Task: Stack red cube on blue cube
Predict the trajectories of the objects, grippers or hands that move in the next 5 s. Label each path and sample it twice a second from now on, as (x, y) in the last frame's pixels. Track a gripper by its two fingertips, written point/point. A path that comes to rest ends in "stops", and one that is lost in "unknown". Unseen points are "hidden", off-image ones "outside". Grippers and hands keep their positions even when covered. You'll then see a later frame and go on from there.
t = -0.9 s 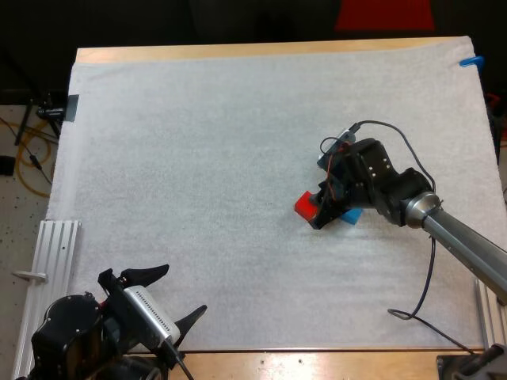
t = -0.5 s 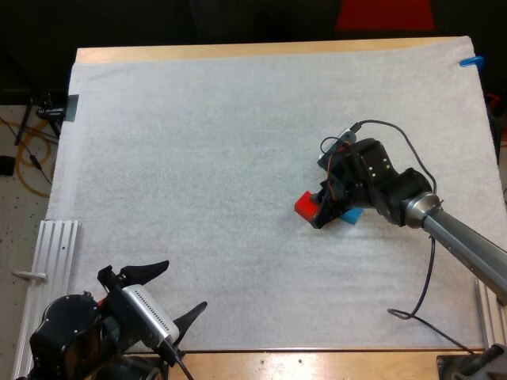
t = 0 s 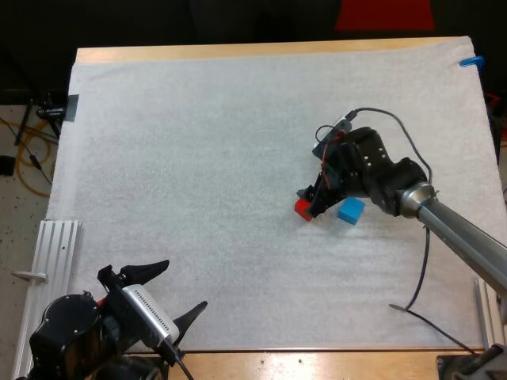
red cube: (307, 206) (311, 196) (315, 185) (318, 175) (330, 184) (342, 194) (352, 201) stops
robot's left gripper: (166, 269)/(201, 303) (166, 269)/(201, 303) (166, 269)/(201, 303) (166, 269)/(201, 303) (166, 269)/(201, 303) (166, 269)/(201, 303) (166, 269)/(201, 303) (166, 269)/(201, 303) (166, 269)/(201, 303) (171, 272)/(204, 308) (146, 204)/(190, 225)
robot's right gripper: (306, 192)/(321, 161) (298, 213)/(310, 183) (300, 199)/(308, 182) (309, 171)/(320, 152) (335, 176)/(350, 160) (344, 183)/(360, 169) (343, 193)/(359, 179) (342, 194)/(357, 179) (341, 195)/(359, 178) (346, 181)/(366, 163) (389, 149)/(413, 135)

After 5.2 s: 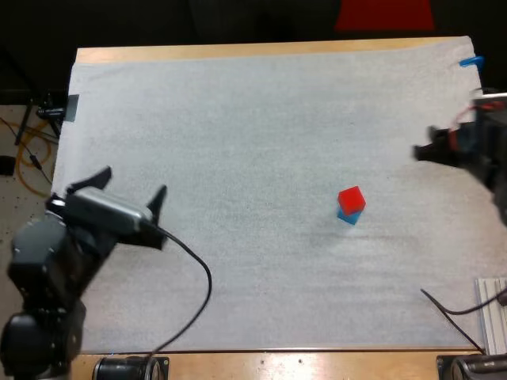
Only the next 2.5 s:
robot's left gripper: (114, 171)/(163, 185) (88, 191)/(142, 205) (107, 275)/(158, 295) (109, 259)/(157, 270) (118, 262)/(164, 270) (118, 262)/(164, 270)
robot's right gripper: (434, 130)/(463, 119) (499, 163)/outside (488, 258)/outside (470, 262)/(505, 253) (468, 265)/(502, 256) (468, 265)/(502, 256)

